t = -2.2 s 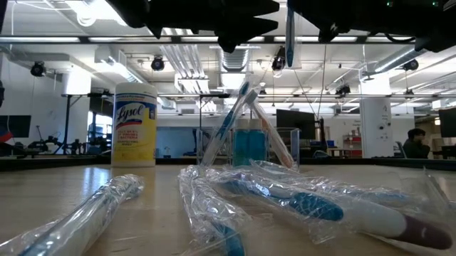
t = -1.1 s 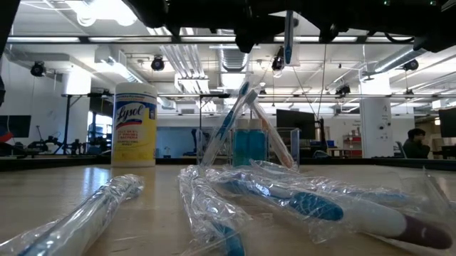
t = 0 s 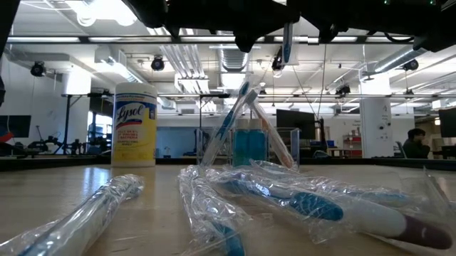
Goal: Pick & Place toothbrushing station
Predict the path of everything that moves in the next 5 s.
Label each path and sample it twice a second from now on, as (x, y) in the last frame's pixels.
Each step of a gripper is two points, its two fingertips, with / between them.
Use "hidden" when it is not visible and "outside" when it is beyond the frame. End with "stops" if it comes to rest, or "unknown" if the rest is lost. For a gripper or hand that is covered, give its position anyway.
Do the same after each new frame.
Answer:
wrapped blue and white toothbrush: (288, 21) (279, 21) (193, 12) (132, 22) (115, 28) (109, 32) (109, 32) (122, 19) (181, 27) (206, 63) (209, 81)
robot's left gripper: (292, 17)/(293, 15) (282, 16)/(283, 14) (201, 3)/(200, 2) (133, 15)/(132, 14) (120, 28)/(119, 27) (121, 41)/(120, 40) (120, 43)/(119, 42) (125, 11)/(124, 9) (188, 20)/(188, 20) (212, 68)/(212, 67) (220, 93)/(220, 93)
robot's right gripper: outside/(287, 2) outside/(292, 3) (325, 6)/(322, 10) (356, 3)/(356, 3) (357, 17)/(357, 17) (353, 25)/(353, 25) (353, 25)/(353, 25) (353, 21)/(353, 22) stops

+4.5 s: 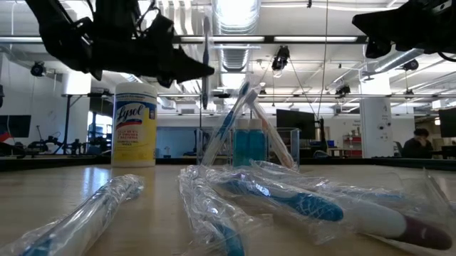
wrapped blue and white toothbrush: (206, 63) (209, 81) (212, 99) (215, 117) (217, 120) (219, 123) stops
robot's left gripper: (212, 68)/(212, 67) (220, 93)/(220, 93) (219, 116)/(220, 115) (219, 127)/(219, 127) (217, 125)/(220, 124) (217, 99)/(221, 97) (225, 107)/(229, 106) (225, 89)/(228, 86) (211, 96)/(217, 92) (221, 112)/(228, 110) (222, 108)/(229, 107)

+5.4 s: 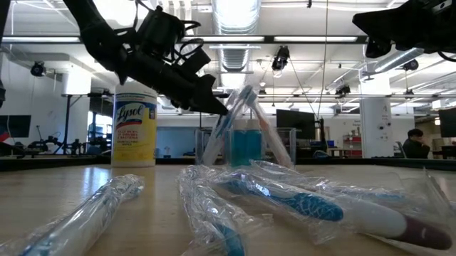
wrapped blue and white toothbrush: (222, 125) (214, 126) (212, 126) (212, 126) (212, 126) (212, 126) (212, 126) (214, 126) stops
clear acrylic organizer: (245, 149) (236, 149) (232, 149) (232, 149) (232, 149) (232, 149) (232, 149) (235, 149) stops
robot's left gripper: (224, 110)/(225, 110) (223, 111)/(224, 111) (218, 109)/(223, 109) (208, 95)/(213, 95) (173, 123)/(174, 123) (174, 145)/(174, 145) (181, 144)/(181, 144) (188, 144)/(188, 144) (189, 144)/(189, 144) (181, 131)/(181, 131) (137, 49)/(136, 49)
robot's right gripper: (354, 18)/(353, 18) (354, 18)/(353, 18) (354, 18)/(353, 19) (353, 19)/(353, 19) (325, 49)/(324, 49) (263, 94)/(263, 94) (250, 137)/(250, 137) (268, 152)/(268, 152) (273, 155)/(273, 155) (271, 135)/(271, 135) (300, 34)/(300, 34)

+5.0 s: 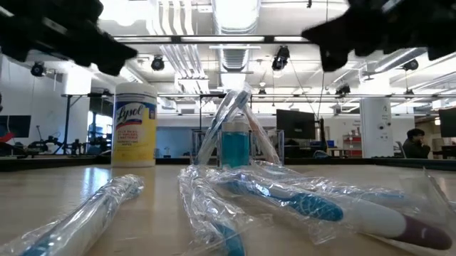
wrapped light blue toothbrush: (333, 187) (333, 187) (333, 187) (333, 187) (333, 187) (334, 187) (337, 175) (338, 115) (320, 38) (305, 36) (294, 30)
robot's left gripper: (137, 49)/(136, 49) (106, 44)/(106, 44) (101, 59)/(101, 59) (102, 62)/(100, 61) (100, 61)/(99, 60) (98, 60)/(97, 60) (97, 60)/(96, 59) (97, 58)/(97, 58) (99, 51)/(96, 50) (98, 48)/(98, 48) (110, 56)/(109, 55)
robot's right gripper: (300, 34)/(300, 34) (324, 21)/(324, 22) (316, 44)/(315, 44) (329, 70)/(329, 71) (329, 136)/(336, 145) (336, 206)/(348, 201) (352, 203)/(352, 201) (293, 95)/(294, 95) outside (292, 19)/(292, 20) (285, 14)/(285, 15)

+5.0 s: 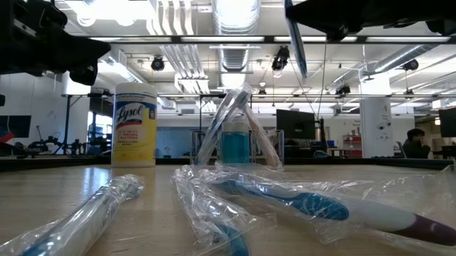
wrapped light blue toothbrush: (294, 30) (288, 33) (286, 31) (286, 31) (287, 30) (287, 30) (287, 29) (270, 30) (197, 31) (147, 33) (147, 24)
robot's left gripper: (110, 56)/(109, 55) (127, 45)/(125, 43) (172, 27)/(167, 17) (235, 14)/(232, 4) (273, 8)/outside (279, 4)/outside outside outside outside (132, 14)/(131, 12) (128, 18)/(127, 17)
robot's right gripper: (285, 14)/(285, 15) (279, 17)/(279, 17) (278, 13)/(278, 14) (278, 14)/(278, 14) (278, 16)/(278, 16) (278, 17)/(278, 18) (277, 17)/(277, 18) (281, 0)/(281, 8) outside outside outside

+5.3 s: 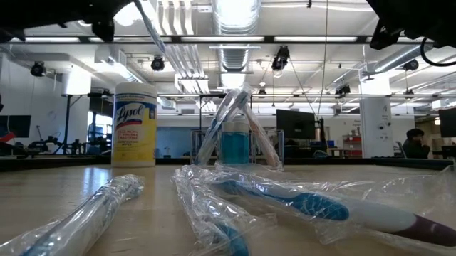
wrapped light blue toothbrush: (147, 18) (195, 66) (210, 98) (210, 118) (209, 123) stops
robot's left gripper: (146, 5)/(145, 4) (206, 47)/(206, 47) (214, 82)/(214, 82) (215, 106)/(216, 106) (215, 110)/(216, 110) (212, 100)/(218, 98) (189, 46)/(190, 37) (152, 8)/(152, 7) (127, 18)/(126, 18) (110, 32)/(110, 32) (113, 58)/(112, 58)

